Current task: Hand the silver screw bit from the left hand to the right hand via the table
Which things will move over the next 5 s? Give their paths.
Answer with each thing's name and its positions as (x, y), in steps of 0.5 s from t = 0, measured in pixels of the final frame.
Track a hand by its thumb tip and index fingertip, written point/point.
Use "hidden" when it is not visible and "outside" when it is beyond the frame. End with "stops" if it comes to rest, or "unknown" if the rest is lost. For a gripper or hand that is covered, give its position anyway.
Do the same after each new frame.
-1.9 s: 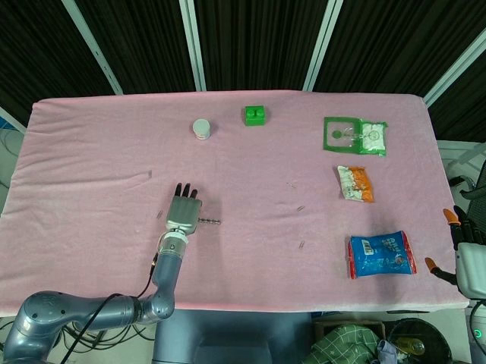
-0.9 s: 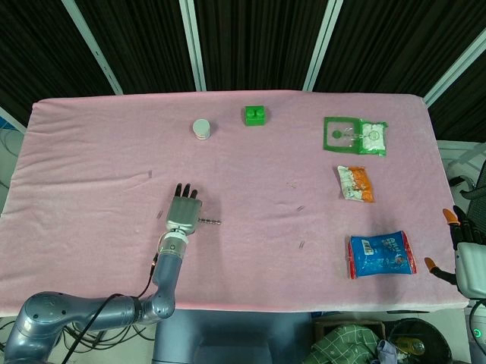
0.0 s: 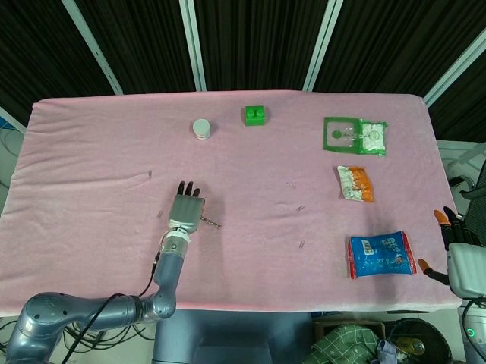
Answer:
silver screw bit: (209, 221) (200, 216) (173, 208) (146, 200) (144, 204) (149, 205) (142, 194) (126, 177) (131, 171) (135, 169) (140, 171)
metal paper clip: (159, 215) hidden hidden (159, 215) (159, 215) (158, 212) (150, 200) (134, 183) (140, 176) (143, 174) (147, 175)
left robot hand: (197, 217)/(200, 210) (190, 213)/(193, 205) (165, 205)/(168, 198) (139, 198)/(143, 191) (138, 201)/(142, 194) (143, 203)/(147, 196) (135, 191)/(139, 185) (120, 174)/(124, 168) (126, 170)/(131, 163) (131, 168)/(135, 162) (135, 170)/(140, 164)
right robot hand: (419, 259)/(434, 211) (420, 259)/(436, 210) (420, 259)/(437, 210) (422, 259)/(438, 210) (423, 258)/(441, 209) (424, 258)/(443, 209) (426, 258)/(445, 209) (424, 258)/(442, 209) (427, 257)/(447, 209) stops

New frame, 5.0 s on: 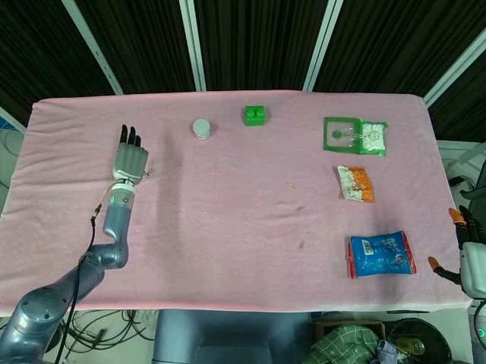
silver screw bit: (140, 171) (145, 169) (169, 174) (200, 185) (231, 193) (261, 196) (279, 204) (279, 206) (272, 207) stops
metal paper clip: (147, 175) (153, 173) (178, 180) (210, 192) (240, 198) (269, 201) (286, 210) (287, 213) (281, 214) stops
metal paper clip: (150, 174) (155, 172) (180, 179) (212, 191) (242, 198) (271, 200) (289, 209) (289, 211) (284, 212) stops
left robot hand: (135, 170)/(140, 164) (140, 167)/(145, 161) (160, 171)/(165, 164) (190, 181)/(193, 176) (225, 191)/(228, 186) (259, 195)/(263, 190) (280, 205)/(284, 200) (277, 207)/(280, 201) (263, 206)/(273, 185) (235, 198)/(251, 164) (166, 177)/(184, 139)
right robot hand: (429, 257)/(450, 209) (432, 256)/(453, 208) (428, 257)/(448, 208) (429, 257)/(450, 209) (433, 256)/(455, 207) (435, 256)/(459, 207) (438, 255)/(463, 206) (437, 255)/(462, 206) (437, 255)/(462, 206) (433, 255)/(456, 207) (425, 257)/(445, 209)

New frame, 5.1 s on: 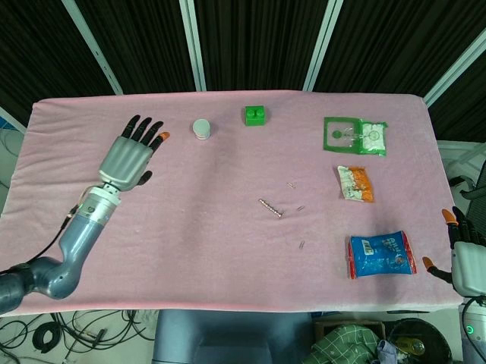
left robot hand: (150, 172)/(169, 134) (71, 220)/(77, 179) (35, 240)/(30, 199) (26, 242)/(21, 203) (29, 242)/(24, 203) (30, 241)/(25, 202) stops
right robot hand: (424, 257)/(443, 209) (410, 251)/(425, 201) (375, 224)/(386, 176) (324, 206)/(334, 169) (288, 204)/(294, 177) (275, 203)/(281, 182) (269, 203)/(275, 184) (262, 203)/(269, 188) (260, 205)/(266, 194) stops

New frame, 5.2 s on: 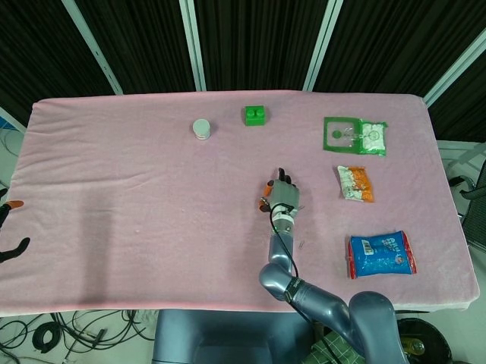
robot's right hand: (271, 185) (269, 187) (268, 189) (269, 188) (270, 190) (270, 192) stops

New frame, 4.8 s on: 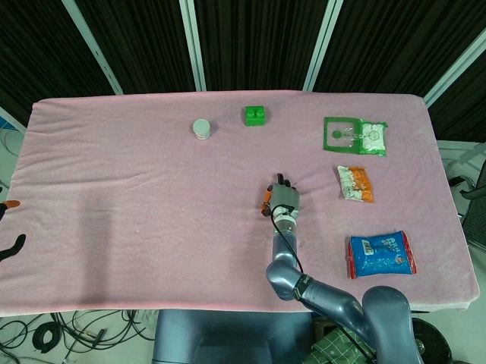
silver screw bit: (273, 209) (273, 209) (274, 209) (275, 209) (278, 206) (280, 189) (281, 177) (281, 177) (281, 177) (287, 184) (305, 199)
left robot hand: (24, 234)/(21, 202) (24, 234)/(20, 202) (24, 234)/(20, 202) (24, 234)/(20, 202) (23, 233)/(19, 202) (20, 233)/(16, 202) (16, 232)/(11, 201) (14, 231)/(9, 201) (15, 231)/(10, 202) (19, 234)/(14, 202) (21, 234)/(16, 203)
right robot hand: (264, 204)/(265, 201) (264, 204)/(265, 201) (264, 204)/(266, 201) (265, 204)/(266, 201) (268, 202)/(269, 199) (271, 185)/(272, 182) (272, 173)/(273, 169) (272, 172)/(273, 168) (272, 172)/(273, 168) (278, 180)/(279, 176) (297, 195)/(298, 190)

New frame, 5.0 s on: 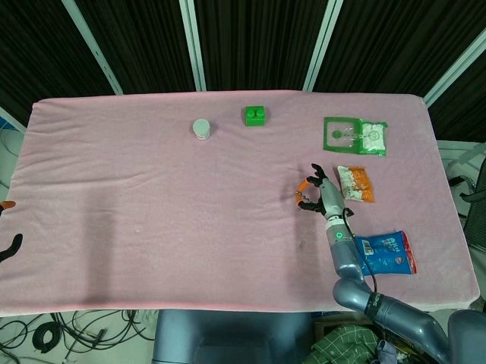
silver screw bit: (305, 199) (300, 201) (291, 200) (291, 200) (294, 199) (296, 209) (300, 232) (299, 234) (296, 235) stops
right robot hand: (297, 195)/(298, 190) (292, 197)/(293, 193) (283, 196)/(284, 192) (282, 195)/(284, 191) (286, 193)/(288, 190) (289, 203)/(289, 199) (292, 227)/(293, 223) (291, 228)/(293, 225) (289, 230)/(290, 226) stops

